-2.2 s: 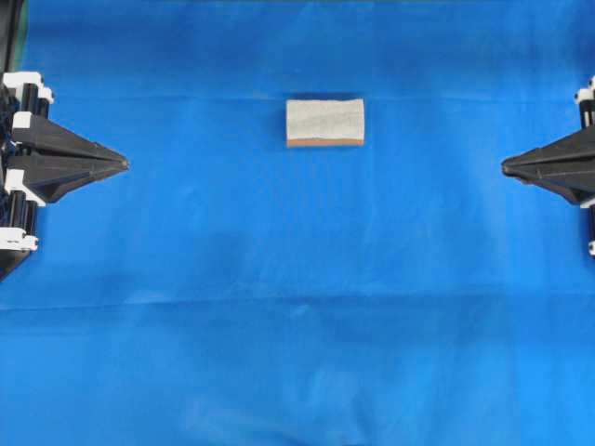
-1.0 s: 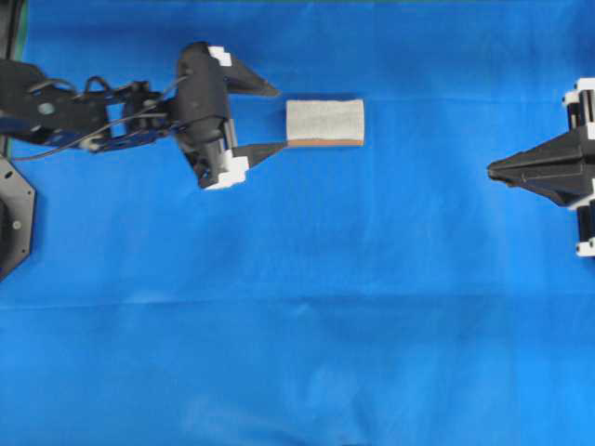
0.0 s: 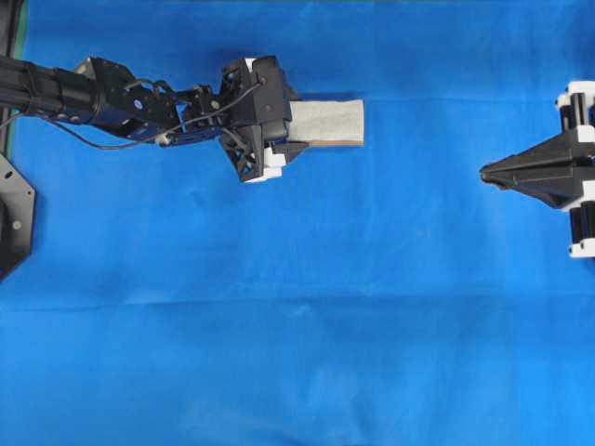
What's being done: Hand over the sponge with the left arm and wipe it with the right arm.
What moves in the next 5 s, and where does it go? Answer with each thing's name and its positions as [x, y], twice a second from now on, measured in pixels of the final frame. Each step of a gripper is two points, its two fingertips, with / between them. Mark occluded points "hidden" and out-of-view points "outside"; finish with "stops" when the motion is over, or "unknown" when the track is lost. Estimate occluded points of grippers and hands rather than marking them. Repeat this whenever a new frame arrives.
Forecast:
grey and orange sponge: [324, 123] [330, 135] [328, 179] [325, 216] [325, 214] [324, 213] [322, 212] [319, 211] [323, 210] [328, 212] [328, 222]
robot's left gripper: [300, 99]/[308, 150] [306, 128]/[308, 146] [298, 188]/[297, 209] [297, 200]/[296, 221] [297, 197]/[296, 218] [297, 198]/[296, 218] [296, 197]/[296, 216] [297, 197]/[297, 216] [280, 169]/[277, 232] [232, 159]/[229, 224] [231, 159]/[229, 224]
robot's right gripper: [491, 186]/[489, 164] [487, 186]/[486, 165] [467, 167]/[467, 146] [448, 176]/[448, 156] [389, 233]/[386, 163] [339, 237]/[341, 171] [325, 240]/[329, 178] [330, 226]/[332, 192] [342, 225]/[344, 191] [345, 227]/[347, 193] [343, 239]/[344, 208]

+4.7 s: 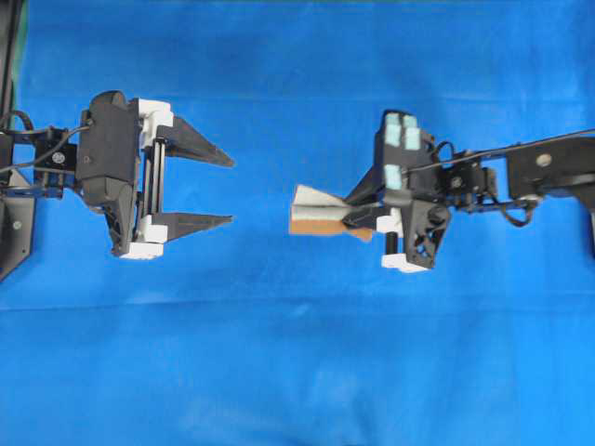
grey and orange sponge: [328, 213] [328, 229] [330, 194] [332, 159] [331, 171] [325, 234] [328, 223] [338, 139] [329, 207] [326, 240] [331, 205]
robot's right gripper: [345, 228]/[347, 195] [341, 243]/[343, 213] [342, 212]/[344, 184] [348, 148]/[352, 119] [343, 203]/[346, 175] [343, 280]/[342, 250] [343, 228]/[344, 199] [351, 141]/[357, 114] [339, 221]/[340, 193] [345, 267]/[345, 238] [346, 198]/[349, 170]

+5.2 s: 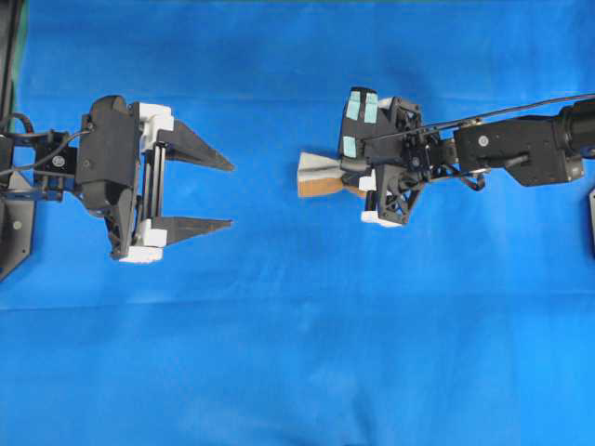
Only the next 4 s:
robot's left gripper: [232, 164]/[228, 229] [232, 164]/[228, 229] [232, 164]/[228, 229] [232, 164]/[228, 229] [232, 164]/[228, 229] [230, 163]/[226, 228] [174, 138]/[171, 207] [85, 131]/[79, 204] [70, 144]/[63, 212]
robot's right gripper: [347, 183]/[351, 155] [345, 190]/[349, 162] [343, 199]/[348, 157] [346, 196]/[354, 139] [357, 178]/[367, 113] [358, 177]/[368, 111] [430, 160]/[443, 86] [537, 154]/[554, 81] [544, 173]/[557, 106]

